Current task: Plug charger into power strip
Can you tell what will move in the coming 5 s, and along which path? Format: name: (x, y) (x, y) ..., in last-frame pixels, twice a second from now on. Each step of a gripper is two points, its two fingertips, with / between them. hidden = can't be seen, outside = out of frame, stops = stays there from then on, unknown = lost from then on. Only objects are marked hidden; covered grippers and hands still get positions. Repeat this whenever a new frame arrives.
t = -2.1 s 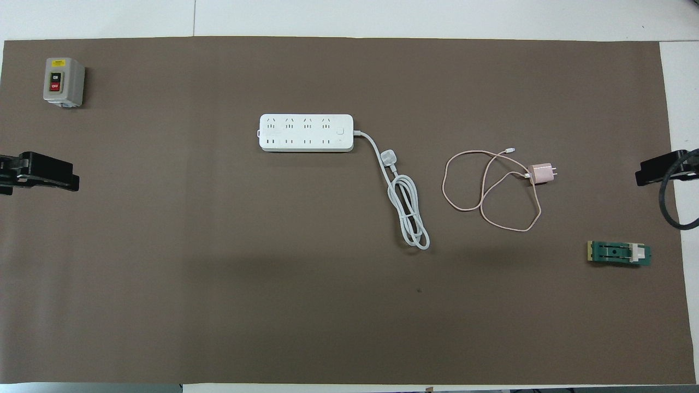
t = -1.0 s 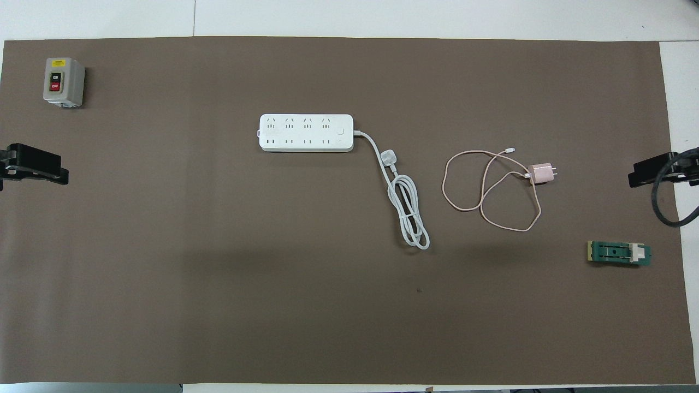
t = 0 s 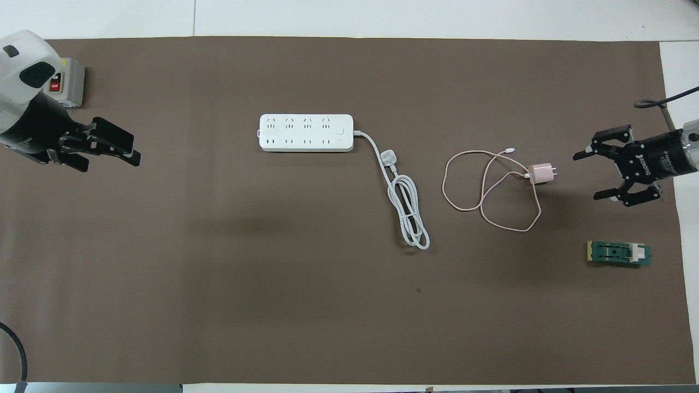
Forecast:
pink charger with cable: (542, 172) (542, 172) (542, 172) (542, 172) (541, 174) (529, 166) (497, 152) (431, 145) (391, 142) (382, 139) (379, 137)
robot's left gripper: (133, 160)/(84, 165) (193, 141)/(164, 159) (236, 75)/(236, 108) (285, 75)/(290, 96) (333, 103)/(336, 118) (367, 123)/(367, 141) (370, 126)/(369, 143) (369, 123)/(368, 141) (367, 121)/(366, 138) (359, 115)/(359, 134) (310, 86)/(314, 105)
robot's right gripper: (594, 194)/(575, 158) (567, 193)/(553, 156) (554, 190)/(542, 155) (549, 192)/(538, 157) (542, 185)/(536, 166) (526, 174)/(519, 154) (508, 165)/(500, 144) (427, 156)/(419, 134) (390, 154)/(383, 132) (385, 152)/(378, 129) (384, 150)/(377, 128)

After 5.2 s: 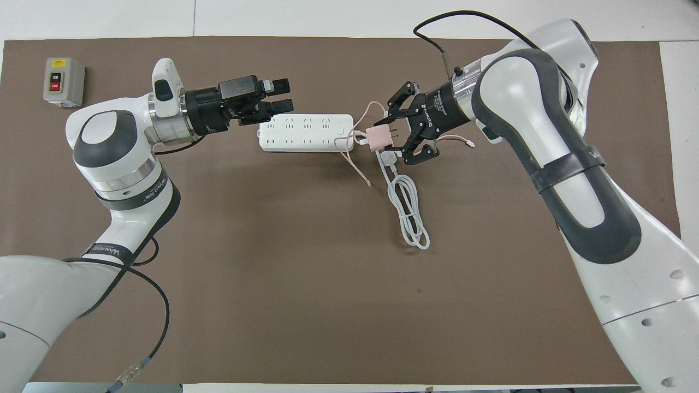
robot's left gripper: (286, 84)/(290, 102) (259, 91)/(266, 113) (310, 107)/(314, 134) (336, 126)/(337, 150) (363, 124)/(360, 148) (365, 125)/(362, 146) (367, 117)/(364, 137) (371, 104)/(368, 124) (377, 105)/(375, 122) (384, 107)/(382, 123) (383, 106)/(381, 122)
robot's right gripper: (384, 150)/(377, 128) (384, 150)/(378, 128) (383, 149)/(376, 126) (379, 141)/(374, 118) stops

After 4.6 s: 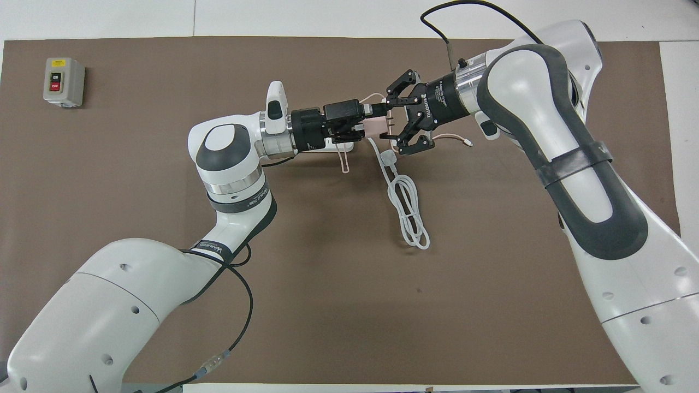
pink charger with cable: (375, 124) (375, 124) (375, 122) (372, 120) (365, 115) (317, 110) (190, 139) (91, 164) hidden hidden hidden
robot's left gripper: (384, 107)/(382, 123) (383, 106)/(381, 121) (374, 102)/(372, 113) (370, 105)/(370, 110) (364, 100)/(363, 105) (323, 94)/(321, 100) (198, 122)/(192, 130) (98, 148)/(90, 153) (16, 149)/(8, 154) outside (12, 132)/outside
robot's right gripper: (379, 138)/(373, 115) (379, 138)/(373, 115) (378, 137)/(373, 114) (376, 135)/(371, 111) (380, 140)/(373, 106) (391, 141)/(383, 97) (431, 135)/(423, 90) (473, 151)/(451, 107) (551, 163)/(512, 134) (614, 155)/(565, 147) (681, 166)/(621, 168)

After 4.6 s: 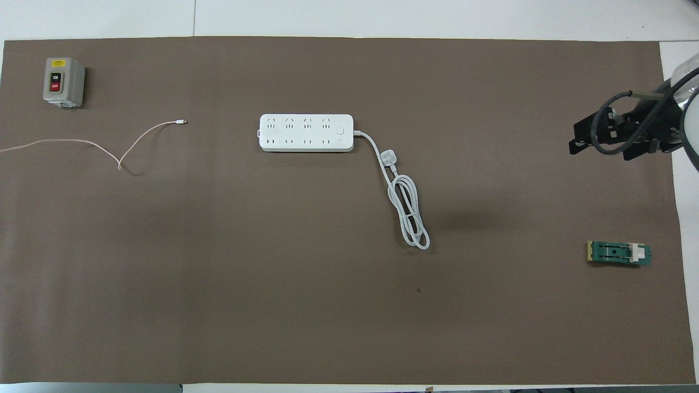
pink charger with cable: hidden hidden (54, 135) (59, 131) (66, 126) (66, 126) (55, 131) (54, 130) (97, 112) (192, 104) (244, 108)
robot's left gripper: outside (12, 132)/outside (12, 132)/outside (51, 118)/(38, 131) (51, 118)/(38, 131) (59, 111)/(48, 125) (48, 120)/(33, 130) (49, 117)/(35, 127) (97, 97)/(88, 111) (187, 92)/(184, 106) (236, 100)/(236, 113)
robot's right gripper: (625, 153)/(575, 148) (689, 174)/(628, 176) (697, 194)/(633, 197) outside/(644, 196) stops

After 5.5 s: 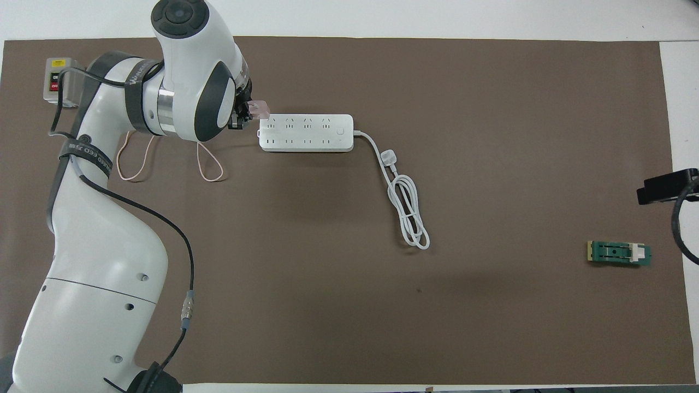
pink charger with cable: (258, 109) (268, 116) (264, 125) (267, 129) (270, 131) (268, 133) (268, 133) (267, 135) stops
robot's left gripper: (248, 103)/(248, 116) (259, 110)/(259, 122) (252, 118)/(251, 131) (257, 122)/(256, 135) (259, 124)/(258, 137) (258, 126)/(257, 138) (257, 126)/(256, 139) stops

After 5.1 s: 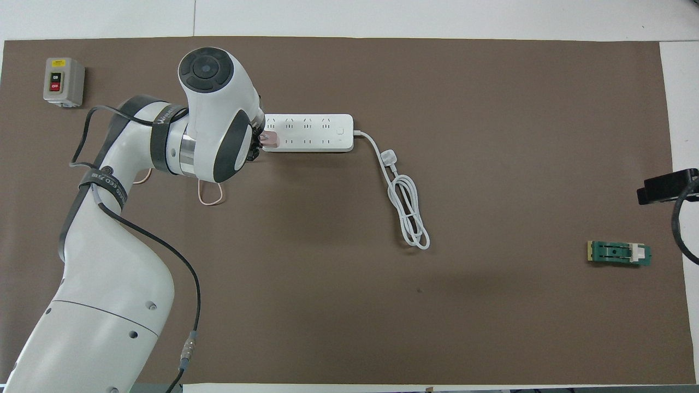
robot's left gripper: (259, 132)/(258, 144) (259, 132)/(258, 144) (243, 119)/(238, 146) (189, 91)/(173, 136) (102, 92)/(64, 130) (6, 105)/outside outside outside (39, 177)/outside (84, 161)/(27, 175) (80, 177)/(22, 177)

